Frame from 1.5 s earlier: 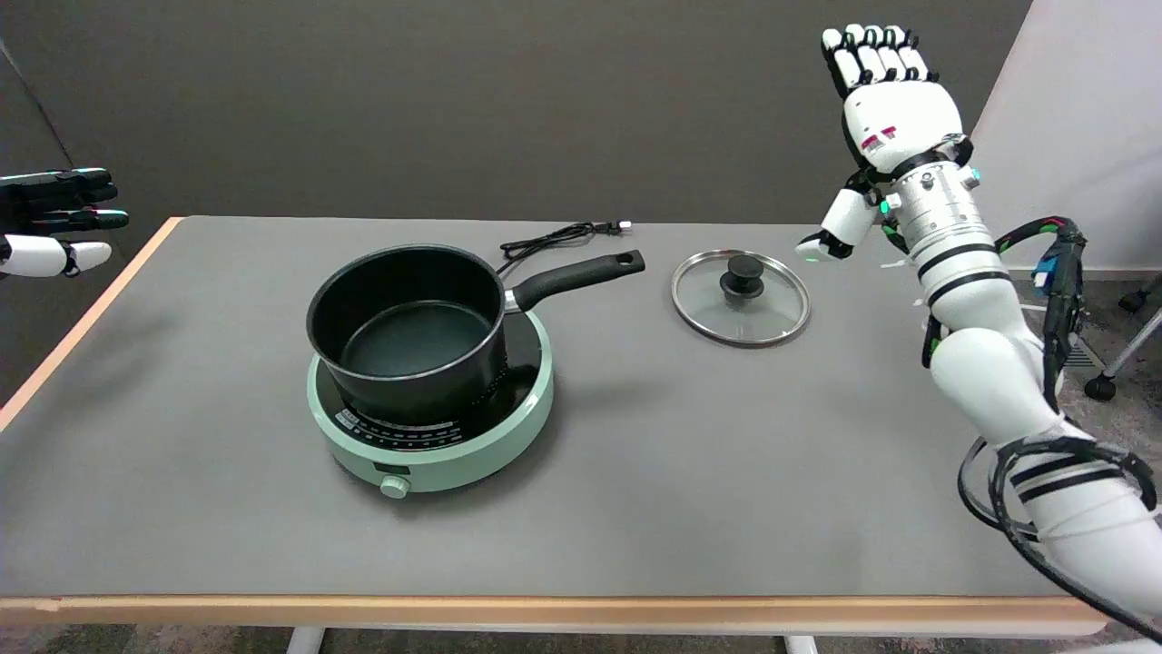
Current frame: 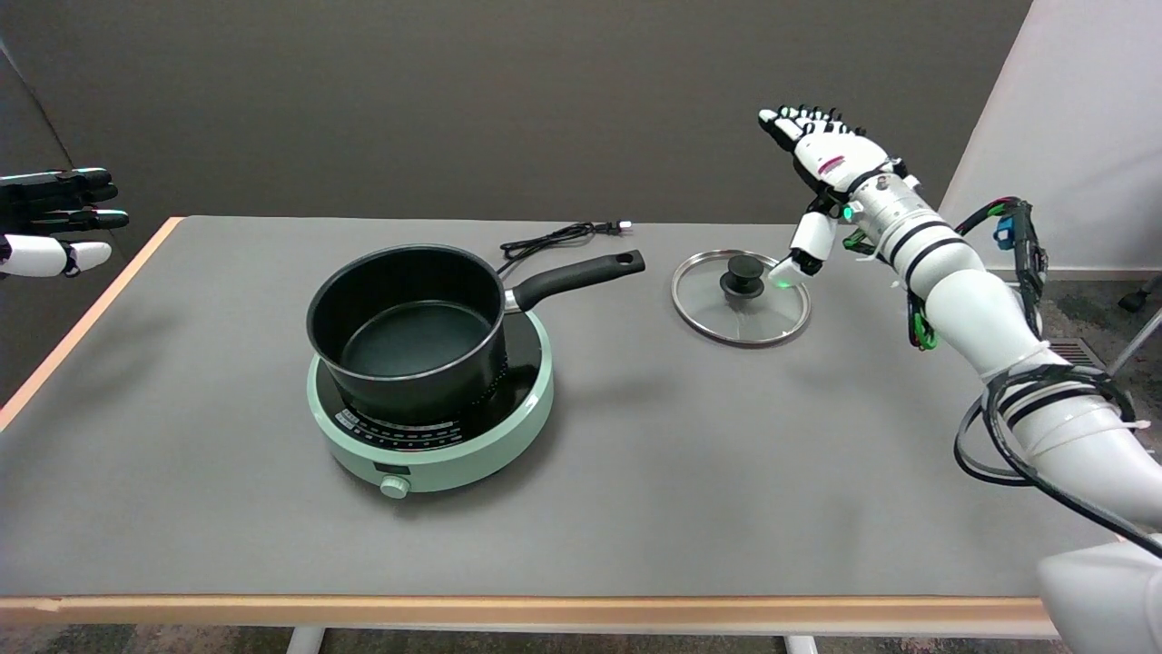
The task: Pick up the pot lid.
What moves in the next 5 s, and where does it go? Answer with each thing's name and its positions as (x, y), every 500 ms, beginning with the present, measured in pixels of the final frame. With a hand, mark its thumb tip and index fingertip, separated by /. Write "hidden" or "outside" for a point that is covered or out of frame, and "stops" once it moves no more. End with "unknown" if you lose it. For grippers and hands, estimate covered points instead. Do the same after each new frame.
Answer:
right robot hand: (770, 278)/(761, 114) (768, 241)/(769, 155) (767, 204)/(777, 196) (768, 180)/(786, 168) (770, 165)/(793, 93) (754, 196)/(770, 131) (738, 226)/(748, 169) (724, 254)/(730, 207) (708, 269)/(712, 227) (710, 280)/(704, 242) (715, 281)/(710, 246)

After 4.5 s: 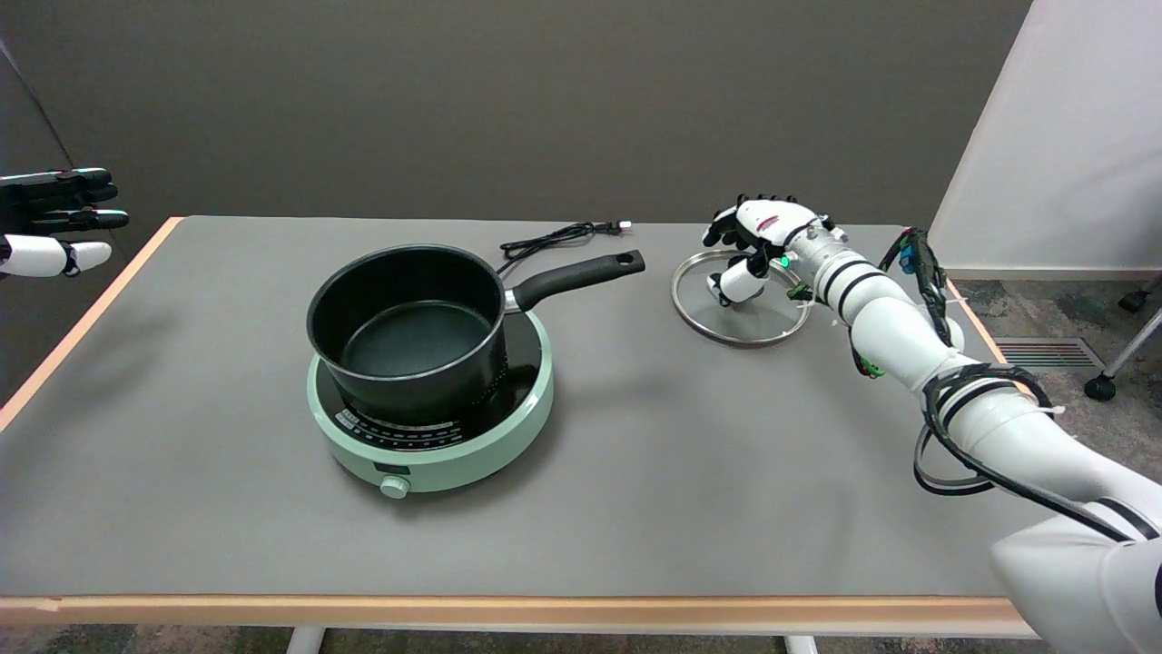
glass pot lid: (741, 298) (741, 298) (741, 298) (741, 298) (741, 298) (741, 298) (741, 298) (744, 302) (743, 302) (743, 286) (741, 256)
right robot hand: (710, 280)/(704, 242) (715, 281)/(710, 246) (719, 283)/(714, 251) (721, 283)/(716, 256) (722, 281)/(718, 258) (722, 280)/(720, 261) (726, 282)/(723, 265) (732, 287)/(724, 269) (732, 287)/(724, 271) (732, 276)/(723, 251) (733, 254)/(722, 225)

